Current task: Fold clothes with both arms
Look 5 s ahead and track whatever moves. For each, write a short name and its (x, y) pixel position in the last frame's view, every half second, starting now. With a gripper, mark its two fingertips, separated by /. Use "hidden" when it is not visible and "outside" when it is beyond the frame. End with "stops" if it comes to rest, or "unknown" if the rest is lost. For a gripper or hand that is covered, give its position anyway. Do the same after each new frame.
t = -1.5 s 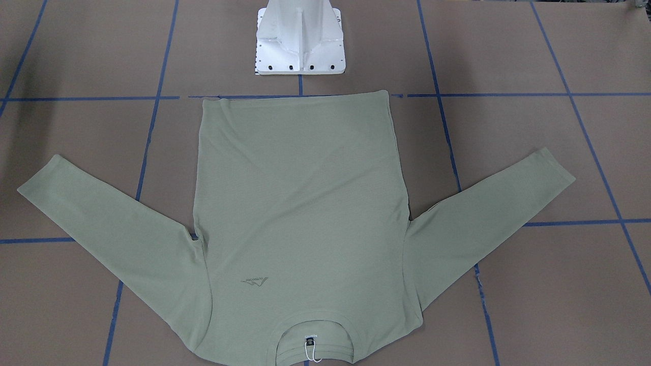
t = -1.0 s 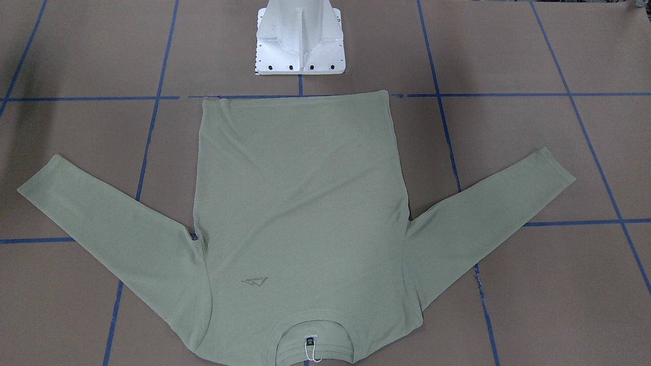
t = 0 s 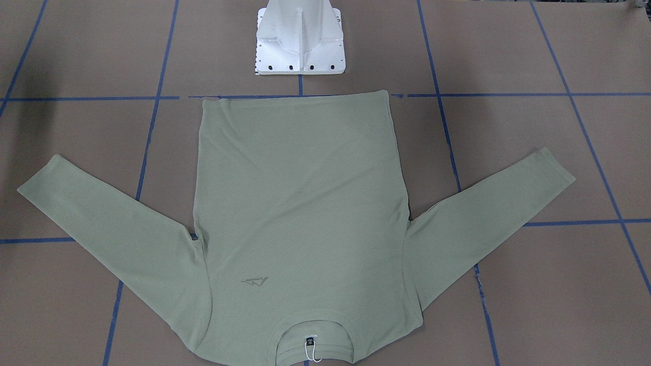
robot's right gripper: outside outside (13, 185)/outside (37, 186)/(7, 191) (39, 185)/(13, 189) (40, 185)/(15, 189) (41, 186)/(16, 189) (40, 186)/(18, 190) (39, 188)/(24, 190) (35, 187)/(34, 187) (43, 182)/(42, 183)

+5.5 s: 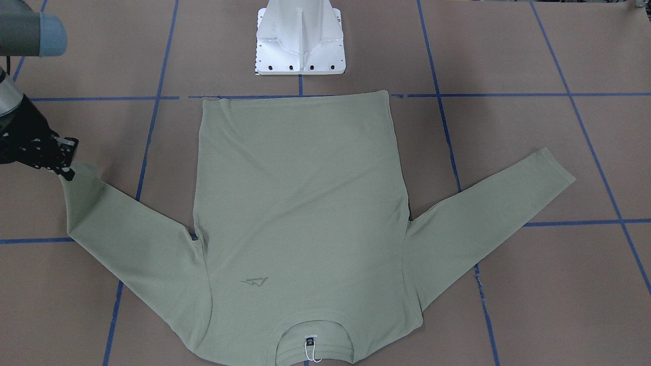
green long-sleeved shirt: (305, 233) (319, 234) (329, 234) (333, 233) stops
robot's left gripper: outside outside outside outside outside outside outside outside/(624, 120) (593, 148)/(555, 130) (567, 157)/(532, 143) (559, 159)/(527, 146)
robot's right gripper: (75, 178)/(73, 178) (161, 178)/(160, 178) (291, 195)/(290, 195) (374, 200)/(373, 199) (393, 199)/(391, 199) (420, 206)/(381, 195) (370, 237)/(318, 227) (214, 260)/(158, 266) (58, 223)/(2, 236) outside outside

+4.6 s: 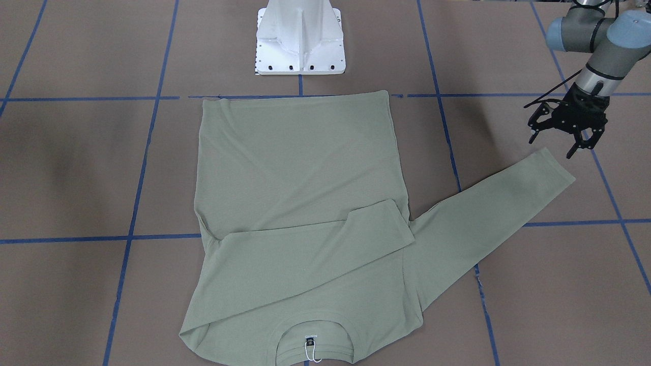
green long-sleeved shirt: (335, 233) (335, 233) (335, 233) (335, 233) (335, 233) (334, 233) (329, 234) (320, 235) (313, 235) (307, 235) (307, 235)
robot's left gripper: (565, 157)/(531, 144) (559, 159)/(527, 147) (551, 158)/(534, 151) (552, 158)/(535, 151) (546, 156)/(540, 154) (540, 155)/(539, 155) (523, 175)/(522, 175) (429, 183)/(428, 182) (321, 174)/(319, 174) (266, 195)/(265, 194) (245, 204)/(244, 204)

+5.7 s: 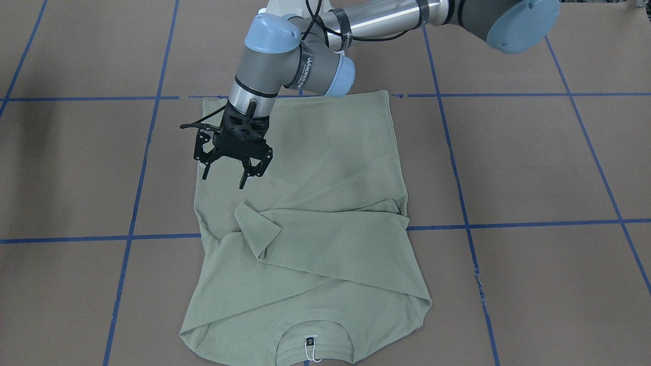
robot's left gripper: (238, 187)/(209, 179) (301, 187)/(260, 171) (394, 182)/(352, 161) (468, 184)/(425, 160) (477, 183)/(435, 159) (475, 182)/(434, 158) stops
robot's right gripper: outside outside (87, 191)/(34, 207) (208, 214)/(161, 220) (271, 228)/(233, 227) (290, 230)/(258, 227) (288, 234)/(265, 232) (284, 233)/(267, 232) (273, 233)/(273, 233) (255, 232)/(255, 232) (218, 239)/(217, 239)

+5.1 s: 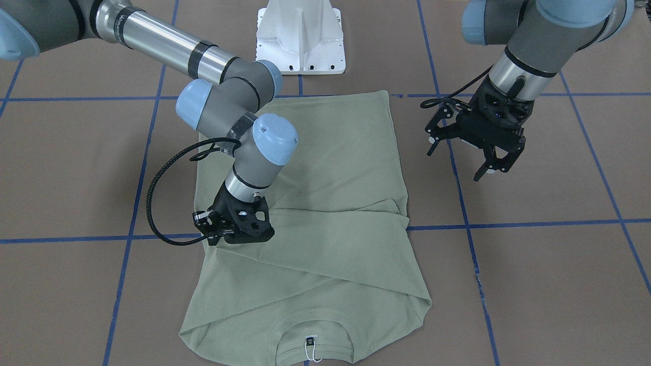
robot's left gripper: (473, 178)/(431, 155) (472, 175)/(430, 151) (467, 171)/(425, 148) (431, 148)/(391, 133) (402, 121)/(367, 110) (384, 101)/(356, 98) (385, 98)/(365, 98) (393, 97)/(373, 98) stops
robot's right gripper: (212, 242)/(212, 242) (200, 255)/(199, 255) (226, 253)/(199, 257) (213, 194)/(171, 198) (196, 120)/(160, 122) (214, 93)/(183, 93) (223, 88)/(194, 88) stops

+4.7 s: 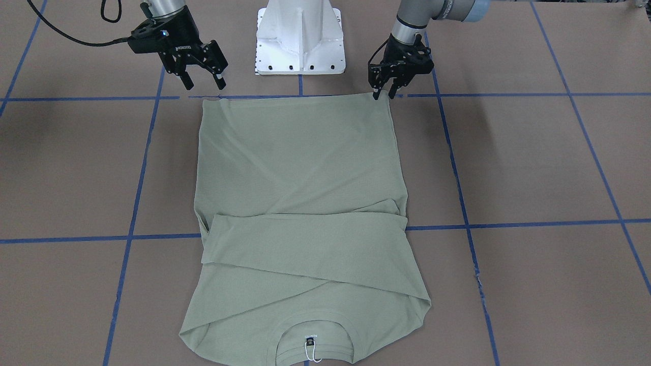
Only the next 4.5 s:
robot's left gripper: (390, 98)/(375, 99) (389, 98)/(375, 99) (388, 97)/(374, 98) (384, 96)/(375, 97) (378, 93)/(377, 93) (371, 84)/(370, 84) stops
robot's right gripper: (223, 89)/(193, 90) (223, 90)/(193, 90) (223, 90)/(193, 90) (223, 91)/(193, 91) (222, 93)/(192, 92) (216, 98)/(190, 93) (219, 103)/(194, 98) (212, 102)/(188, 99) (215, 102)/(195, 100) (218, 104)/(199, 102)

